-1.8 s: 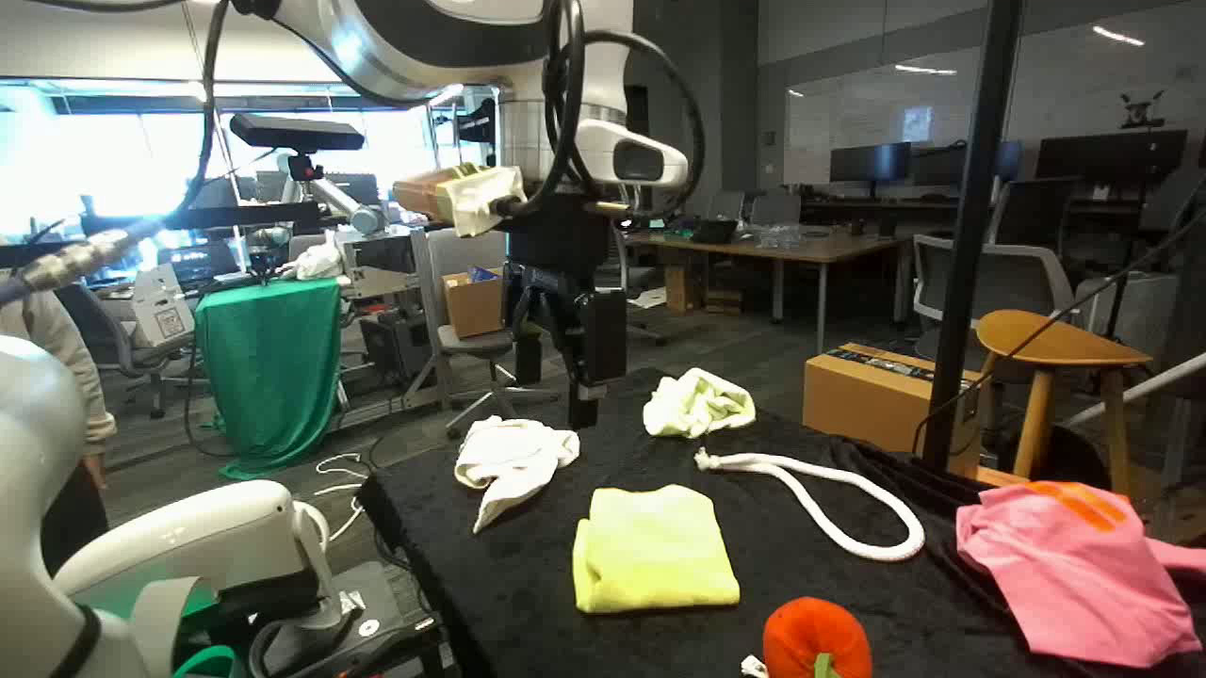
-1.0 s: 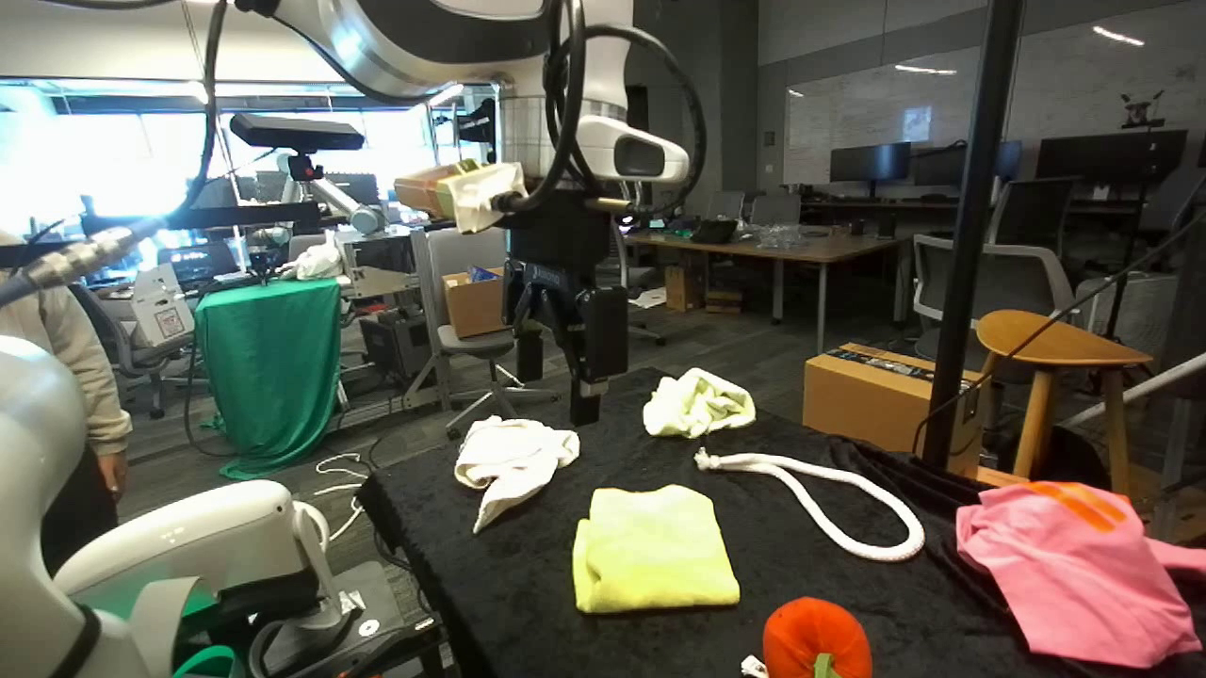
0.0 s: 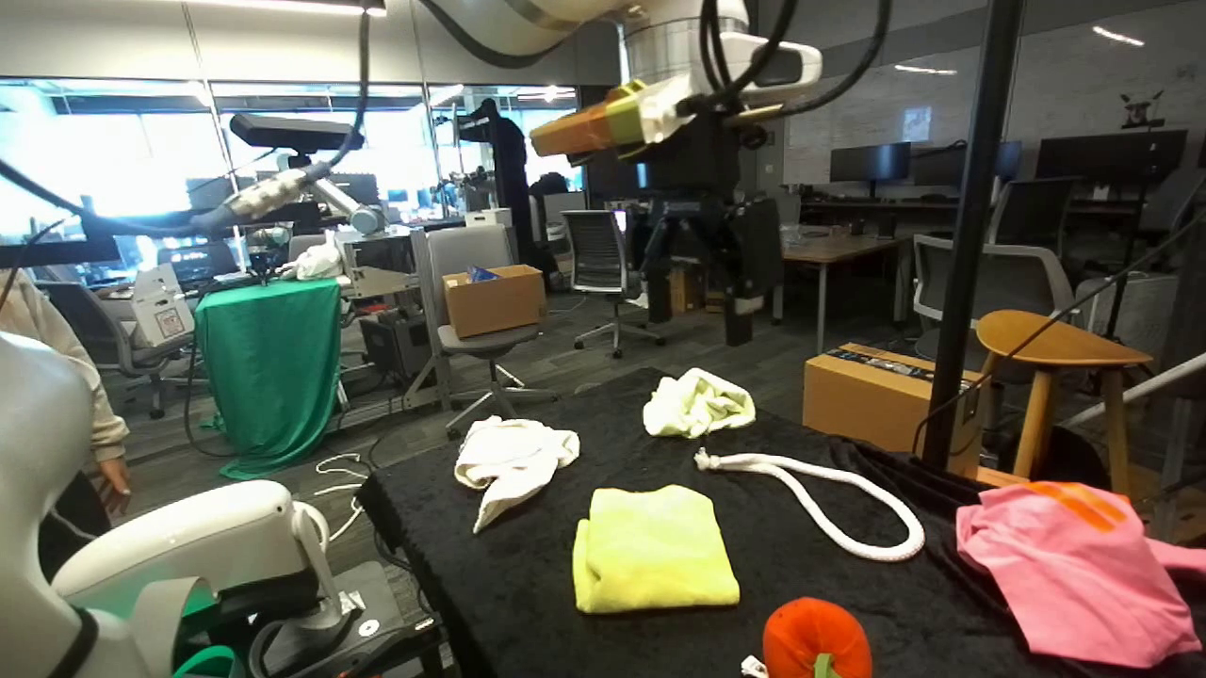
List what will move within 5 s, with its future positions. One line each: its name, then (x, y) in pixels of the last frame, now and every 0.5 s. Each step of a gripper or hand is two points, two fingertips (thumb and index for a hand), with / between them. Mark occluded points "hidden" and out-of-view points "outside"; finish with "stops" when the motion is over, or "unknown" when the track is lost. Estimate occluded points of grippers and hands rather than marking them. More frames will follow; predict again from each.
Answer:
pink cloth with orange print: (1074, 567) (1074, 567) (1074, 567) (1074, 567) (1074, 567) (1074, 570) (1076, 573) (1074, 573) (1071, 571) (1072, 576) (1037, 521)
white VR controller: hidden (102, 461) (87, 527) hidden hidden hidden hidden hidden hidden hidden (113, 431)
hand on the left: outside (111, 461)/(141, 480) (98, 522)/(109, 541) outside outside outside outside outside outside outside (123, 428)/(145, 443)
hand on the right: (117, 495)/(117, 516) outside outside (94, 493)/(94, 508) (94, 493)/(94, 508) (94, 493)/(94, 508) (97, 493)/(97, 508) (104, 492)/(105, 507) (112, 490)/(116, 505) (127, 481)/(135, 498) (131, 483)/(140, 502)
gripper: (742, 342)/(668, 323) (914, 341)/(820, 325) (1004, 388)/(904, 367) (1078, 471)/(969, 438) (1088, 534)/(982, 491) (1089, 575)/(987, 527) (1092, 584)/(993, 535) (1063, 580)/(1009, 552) (1030, 561)/(1021, 556) (1053, 565)/(1043, 559) (1023, 507)/(1013, 501)

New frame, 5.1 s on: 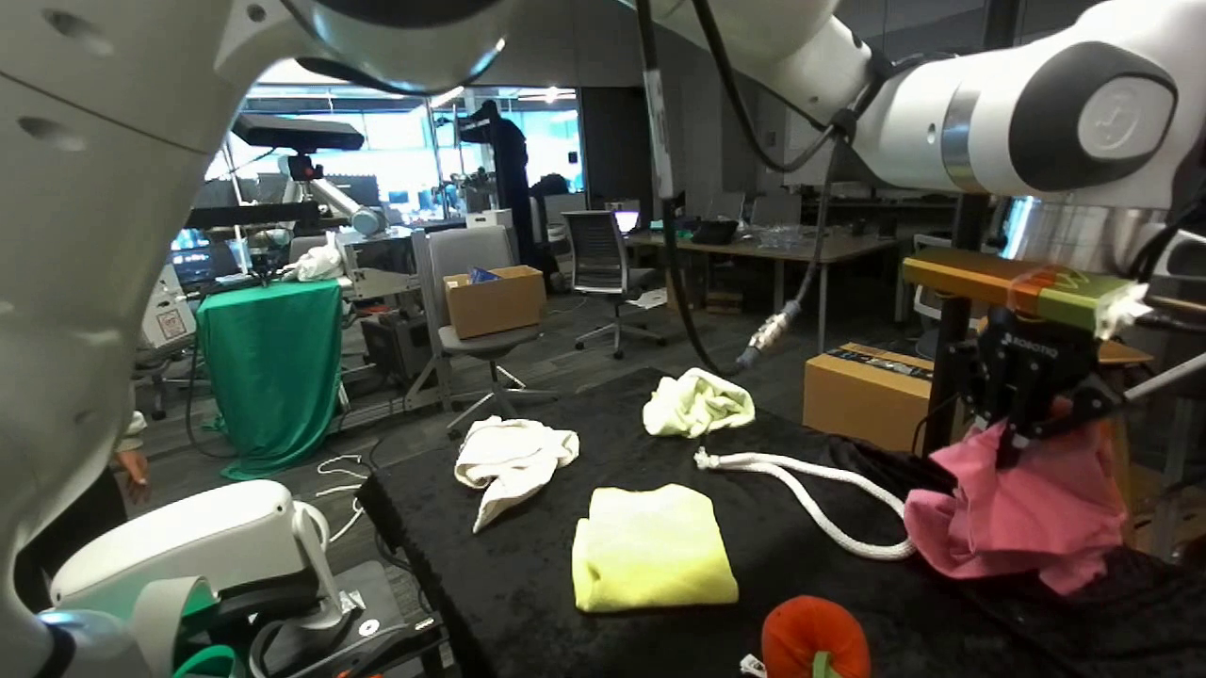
pink cloth with orange print: (1027, 505) (919, 420) (761, 392) (716, 407) (727, 433) (755, 457) (766, 474) (767, 490) (767, 506) stops
white VR controller: (113, 431) hidden (26, 335) (77, 370) (98, 399) (107, 414) (105, 422) hidden hidden hidden hidden
hand on the left: (123, 428)/(145, 443) outside outside (92, 375)/(124, 388) (99, 397)/(123, 414) (107, 415)/(131, 434) (106, 423)/(134, 447) outside outside outside outside
gripper: (1006, 470)/(997, 465) (901, 371)/(892, 368) (745, 344)/(737, 343) (687, 358)/(680, 357) (716, 379)/(710, 378) (751, 409)/(747, 407) (751, 426)/(745, 423) (761, 447)/(732, 433) (740, 477)/(691, 454) (666, 498)/(621, 472) (624, 506)/(585, 477)

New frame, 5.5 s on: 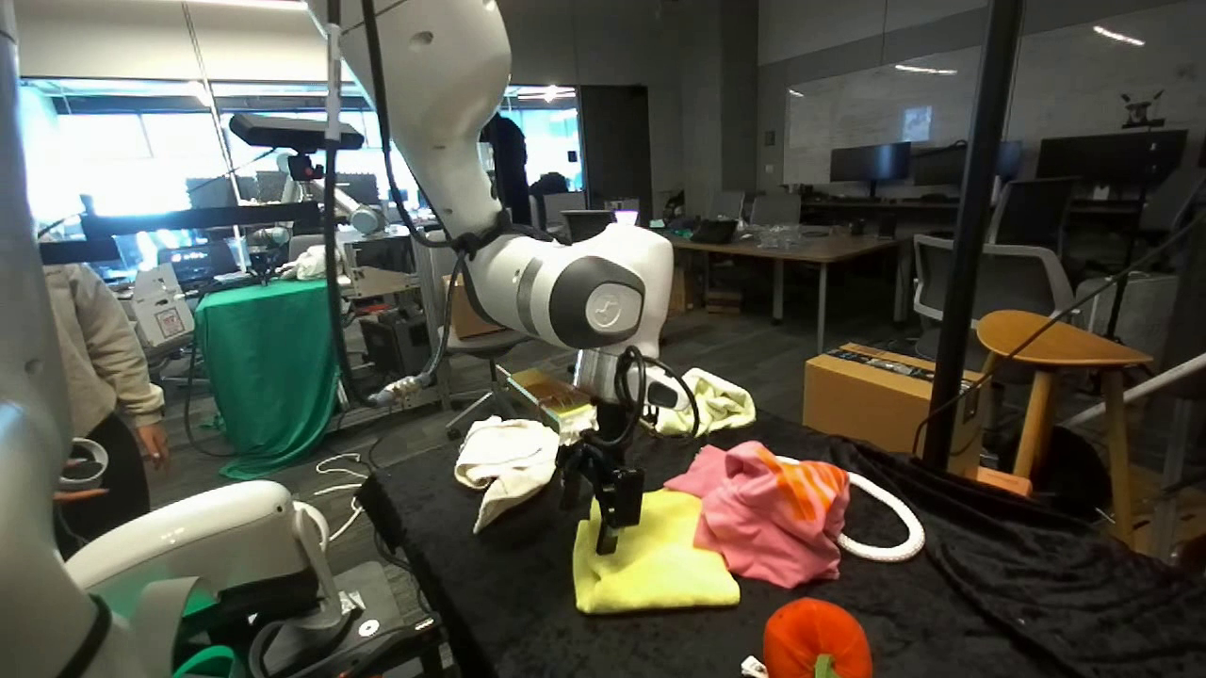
yellow towel: (652, 552) (652, 552) (651, 552) (650, 551) (644, 548) (638, 547) (633, 533) (632, 521) (628, 521) (622, 530) (615, 539)
white VR controller: (72, 469) (67, 473) (64, 473) (62, 471) (65, 446) (74, 417) (87, 399) (87, 401) (86, 405) (83, 413) (81, 421)
hand on the left: (79, 469)/(107, 492) (74, 472)/(101, 493) (72, 472)/(98, 489) (70, 469)/(94, 485) (72, 445)/(94, 462) (77, 418)/(98, 436) (87, 401)/(113, 418) (87, 402)/(114, 421) (86, 407)/(116, 426) (86, 415)/(118, 434) (85, 423)/(120, 442)
gripper: (605, 548)/(569, 509) (613, 556)/(574, 516) (628, 556)/(587, 515) (626, 555)/(597, 525) (621, 543)/(610, 533) (611, 538)/(605, 533) (607, 508)/(601, 504) (608, 489)/(602, 486) (607, 485)/(601, 482) (612, 477)/(596, 468) (635, 459)/(591, 440)

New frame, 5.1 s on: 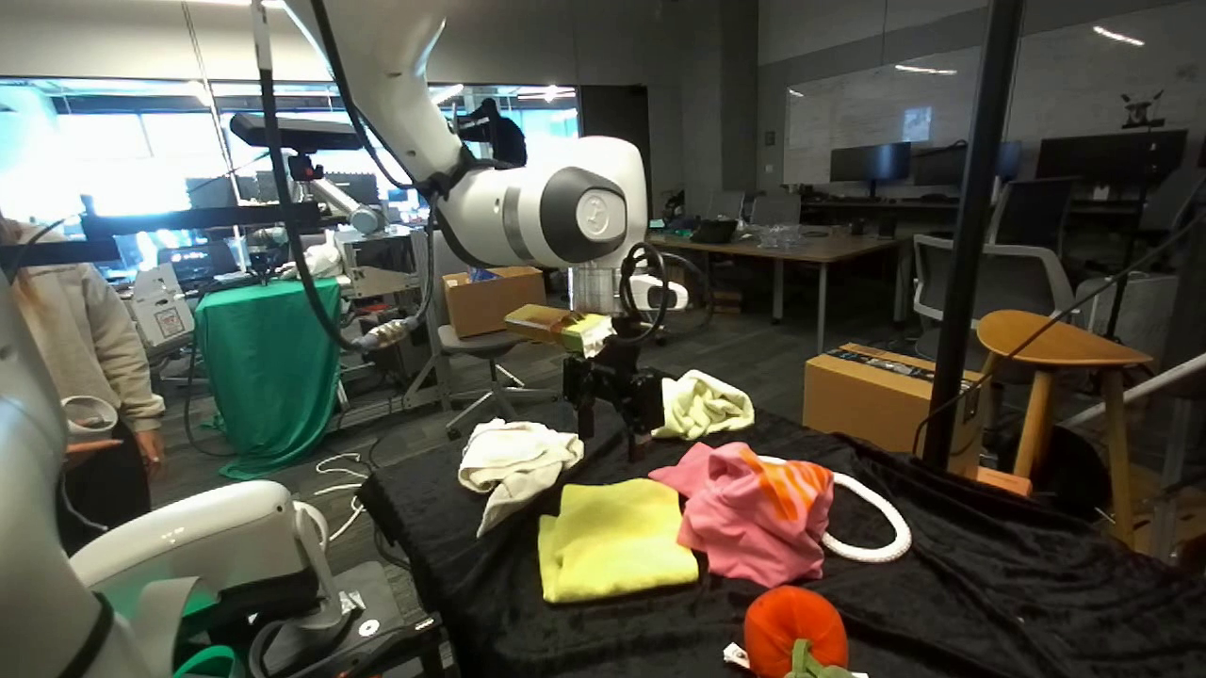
pink cloth with orange print: (750, 510) (750, 510) (750, 510) (750, 510) (750, 510) (750, 510) (750, 510) (756, 507) (779, 501) (800, 497) (797, 508)
yellow towel: (614, 541) (614, 541) (614, 541) (614, 541) (614, 541) (613, 541) (621, 531) (639, 493) (698, 440) (755, 400) (766, 438)
white VR controller: (81, 422) (58, 436) (43, 442) hidden hidden hidden (43, 394) (51, 377) (78, 375) (108, 390) (123, 451)
hand on the left: (85, 424)/(121, 443) (64, 441)/(89, 460) outside outside outside outside outside outside outside (111, 387)/(136, 409) (127, 453)/(143, 478)
hand on the right: (143, 460)/(154, 476) (143, 460)/(154, 476) (143, 460)/(153, 476) (143, 460)/(153, 476) (143, 460)/(153, 476) (141, 461)/(153, 478) (140, 463)/(151, 482) (135, 468)/(145, 487) (129, 474)/(139, 492) (124, 478)/(136, 497) outside
gripper: (636, 459)/(589, 439) (620, 508)/(575, 482) (600, 545)/(560, 513) (593, 567)/(555, 531) (587, 580)/(557, 549) (576, 574)/(567, 565) (586, 540)/(584, 537) (635, 470)/(633, 467) (705, 388)/(703, 386) (741, 339)/(738, 337) (762, 386)/(760, 385)

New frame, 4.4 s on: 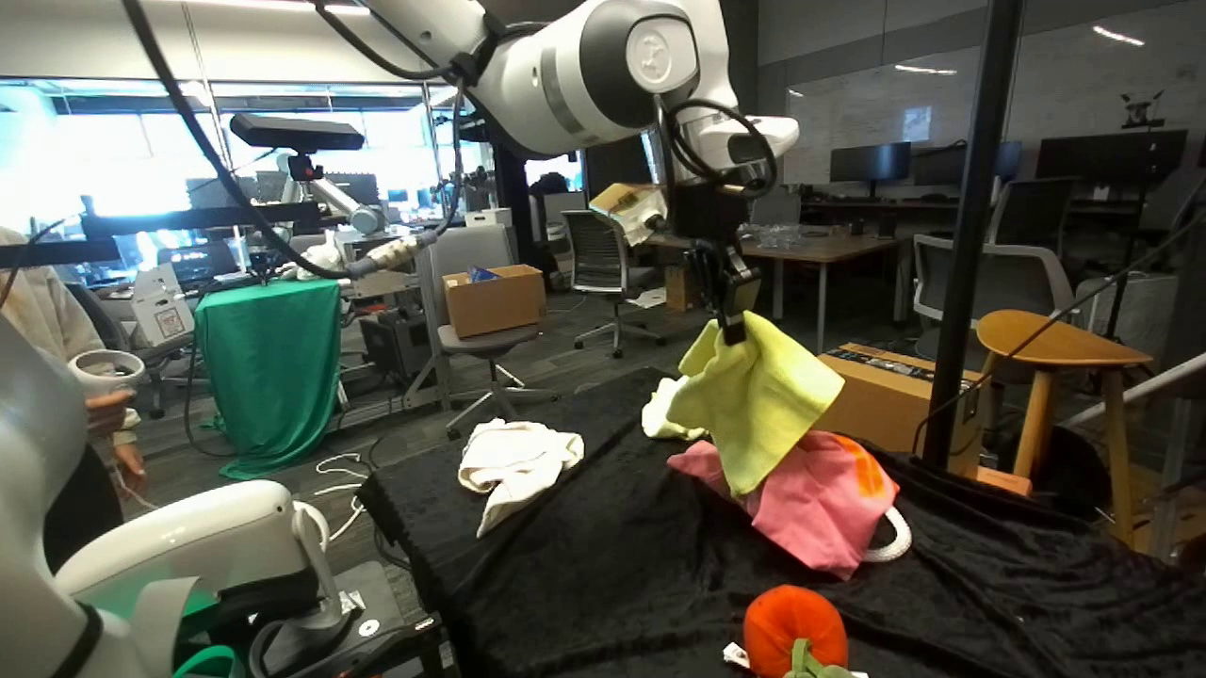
pink cloth with orange print: (801, 495) (797, 503) (797, 527) stops
yellow towel: (754, 395) (761, 423) (786, 499) stops
white VR controller: (104, 377) (123, 442) (126, 488) (114, 445) (107, 387) (141, 348) (193, 358) (227, 384) (245, 402) (259, 417) (273, 430)
hand on the left: (107, 373)/(134, 394) (126, 444)/(145, 468) (130, 490)/(138, 516) (117, 447)/(133, 482) (110, 390)/(138, 417) (141, 354)/(182, 369) (191, 363)/(233, 373) (225, 391)/(261, 398) (242, 409)/(278, 414) (256, 425)/(293, 427) (270, 437)/(304, 442)
gripper: (737, 340)/(735, 339) (757, 371)/(754, 369) (793, 452)/(791, 450) (804, 480)/(801, 478) (812, 447)/(788, 434) (800, 347)/(752, 342) (722, 308)/(677, 309) (687, 324)/(648, 322) (687, 353)/(651, 346) (687, 371)/(645, 363) (694, 378)/(649, 371)

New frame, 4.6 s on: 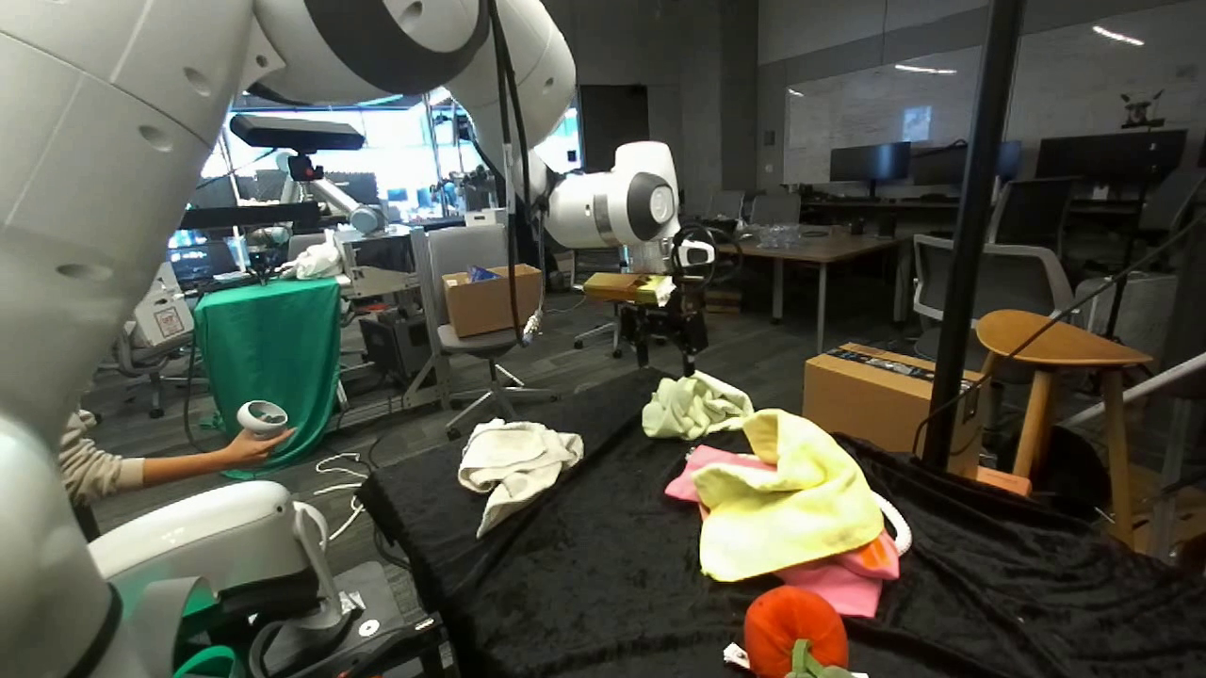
pale green cloth: (697, 405) (697, 405) (697, 405) (695, 407) (693, 409) (691, 408) (687, 394) (689, 381) (710, 379) (735, 400) (728, 441)
white VR controller: (262, 420) (276, 432) (290, 445) (283, 444) (272, 442) (253, 432) (200, 391) (140, 368) (104, 380) (101, 411) (143, 449)
hand on the left: (258, 428)/(296, 429) (272, 440)/(306, 445) (286, 452)/(317, 461) (278, 451)/(307, 461) (266, 449)/(295, 459) (246, 438)/(275, 450) (193, 398)/(225, 411) (137, 374)/(172, 389) (103, 381)/(132, 401) (102, 413)/(124, 435) (142, 452)/(161, 472)
gripper: (690, 373)/(646, 365) (695, 378)/(650, 372) (717, 387)/(671, 383) (739, 397)/(693, 393) (727, 409)/(684, 405) (709, 415)/(692, 413) (698, 393)/(694, 393) (693, 361)/(688, 361) (720, 346)/(715, 346) (756, 376)/(751, 375) (738, 431)/(734, 429)

